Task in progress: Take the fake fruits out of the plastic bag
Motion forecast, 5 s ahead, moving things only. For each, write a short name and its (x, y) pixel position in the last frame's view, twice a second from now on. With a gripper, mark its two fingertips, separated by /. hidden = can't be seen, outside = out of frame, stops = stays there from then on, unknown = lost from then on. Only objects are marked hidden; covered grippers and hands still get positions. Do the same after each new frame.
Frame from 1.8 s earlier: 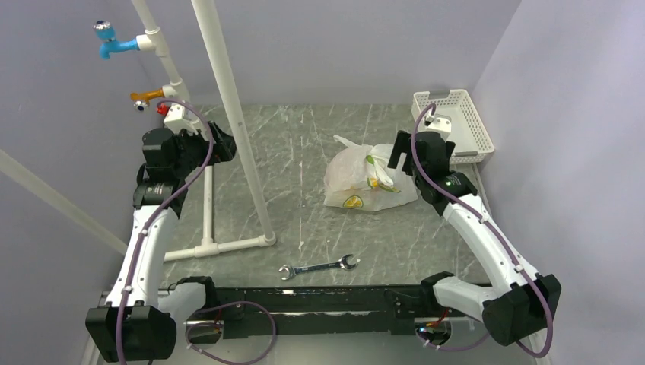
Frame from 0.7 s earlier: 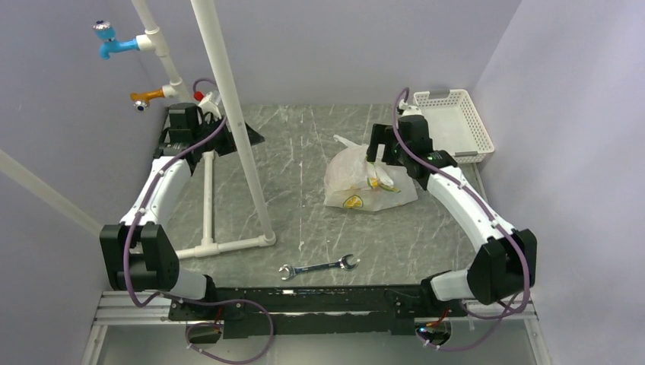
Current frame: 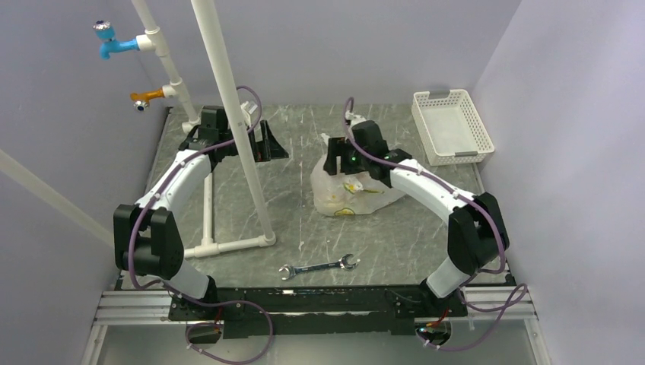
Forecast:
white plastic bag with fruit print: (354, 185) (339, 190) (324, 196) (320, 197) (323, 194) stops
robot's left gripper: (271, 159)/(288, 155) (279, 163)/(294, 161) (289, 169)/(305, 170) (295, 173)/(309, 175) (303, 178)/(303, 178) (304, 173)/(304, 173) (305, 174)/(305, 174) (306, 173)/(306, 173) (304, 173)/(304, 173) (296, 168)/(296, 168) (297, 168)/(297, 168)
robot's right gripper: (324, 168)/(344, 165) (292, 179)/(310, 174) (294, 180)/(310, 175) (296, 190)/(298, 189) (327, 156)/(350, 148) (325, 168)/(337, 158) (311, 171)/(319, 161) (316, 165)/(318, 163) (327, 167)/(327, 167) (341, 162)/(341, 162) (334, 164)/(346, 156)

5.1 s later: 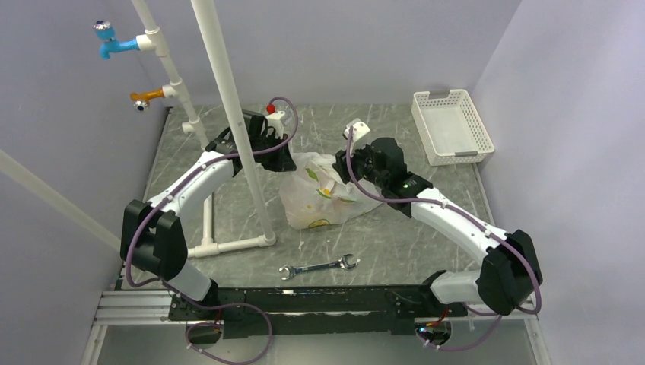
white plastic bag with fruit print: (324, 192) (324, 192) (324, 192) (324, 192) (323, 192) (322, 192) (328, 192) (326, 195) (322, 200) (317, 203) (315, 191)
robot's left gripper: (297, 168)/(297, 168) (297, 168)/(297, 168) (297, 168)/(297, 168) (297, 168)/(297, 168) (297, 168)/(297, 168) (296, 163)/(296, 163) (290, 162)/(290, 162) (282, 159)/(301, 164) (302, 160)/(314, 167) (309, 174)/(312, 176) (281, 157)/(281, 157)
robot's right gripper: (333, 164)/(345, 155) (322, 161)/(328, 154) (321, 169)/(329, 157) (326, 173)/(334, 161) (333, 163)/(333, 163) (347, 160)/(347, 160) (357, 158)/(357, 158) (342, 168)/(342, 168) (331, 176)/(331, 175) (333, 174)/(333, 174) (334, 154)/(334, 153)

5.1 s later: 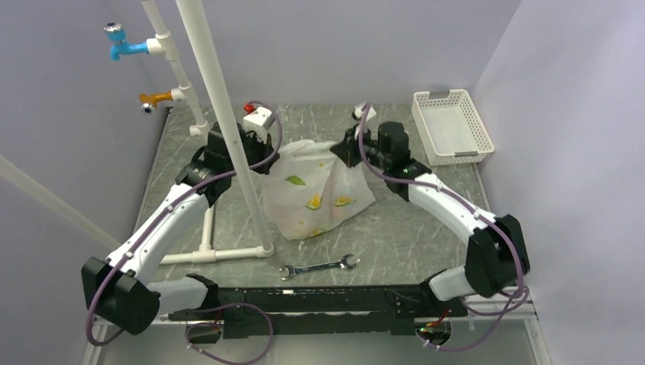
white plastic bag with fruit print: (314, 190) (303, 163) (305, 172) (305, 172) (305, 171) (305, 169) (305, 170) (305, 169) (286, 150) (281, 148) (289, 171)
robot's left gripper: (279, 155)/(279, 155) (266, 143)/(266, 143) (281, 153)/(281, 153) (282, 153)/(282, 153) (279, 153)/(286, 155) (282, 137)/(296, 142) (288, 129)/(307, 135) (293, 129)/(299, 131) (246, 97)/(246, 97) (242, 116)/(242, 116) (264, 166)/(264, 166)
robot's right gripper: (332, 147)/(333, 147) (320, 124)/(321, 124) (325, 160)/(344, 149) (312, 145)/(331, 132) (309, 151)/(315, 146) (307, 151)/(307, 151) (307, 156)/(307, 156) (310, 157)/(310, 157) (323, 109)/(323, 109) (321, 109)/(322, 109) (334, 154)/(354, 149)

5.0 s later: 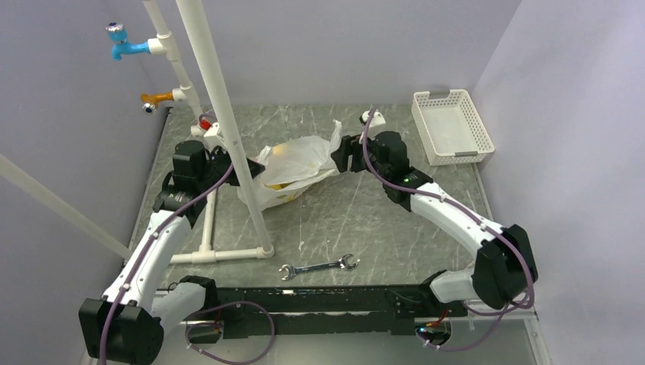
robot's left gripper: (264, 167)/(264, 167) (264, 170)/(264, 170) (263, 174)/(266, 174) (251, 182)/(272, 185) (242, 159)/(266, 165) (281, 161)/(298, 164) (281, 192)/(293, 198) (269, 197)/(285, 203) (266, 178)/(286, 183) (294, 176)/(306, 179) (292, 173)/(295, 174)
robot's right gripper: (332, 154)/(351, 148) (311, 150)/(332, 142) (289, 168)/(300, 162) (304, 200)/(316, 193) (315, 203)/(331, 194) (324, 183)/(348, 173) (306, 203)/(320, 178) (303, 194)/(313, 179) (333, 187)/(333, 187) stops

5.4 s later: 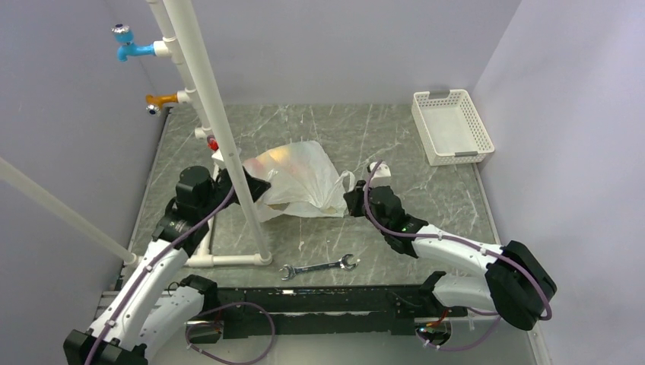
robot's left gripper: (271, 184)/(271, 184) (272, 190)/(272, 190) (272, 190)/(272, 190) (268, 188)/(268, 188) (268, 188)/(268, 188) (266, 187)/(266, 187) (266, 190)/(266, 190) (265, 190)/(265, 190) (265, 190)/(265, 190) (263, 190)/(263, 190) (222, 180)/(250, 181)
robot's right gripper: (344, 194)/(346, 194) (330, 170)/(355, 162) (287, 167)/(306, 153) (326, 175)/(350, 162) (292, 200)/(309, 184) (284, 196)/(289, 194) (292, 207)/(297, 205) (286, 191)/(297, 187) (279, 208)/(284, 205) (273, 191)/(287, 186) (264, 173)/(285, 164)

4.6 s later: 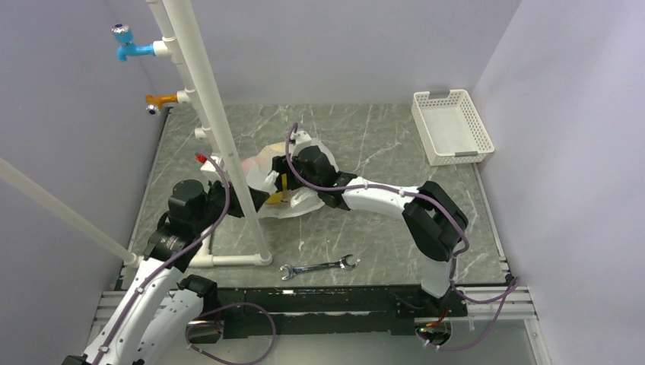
red-orange fake fruit: hidden hidden (295, 169) (302, 171) (303, 179) (305, 181) (305, 182) (305, 182) (305, 183) hidden (291, 166)
robot's left gripper: (254, 191)/(269, 194) (210, 173)/(240, 172) (250, 157)/(272, 157) (255, 170)/(279, 177) (253, 176)/(263, 179) (258, 176)/(258, 177) (263, 176)/(263, 176) (261, 177)/(261, 177) (264, 178)/(264, 178) (265, 182)/(265, 182) (266, 182)/(266, 182)
robot's right gripper: (268, 178)/(288, 171) (263, 173)/(283, 163) (274, 172)/(294, 166) (283, 165)/(304, 162) (299, 173)/(318, 167) (308, 171)/(328, 162) (284, 171)/(296, 166) (305, 184)/(316, 181) (297, 185)/(315, 178) (282, 186)/(305, 177) (285, 165)/(310, 161)

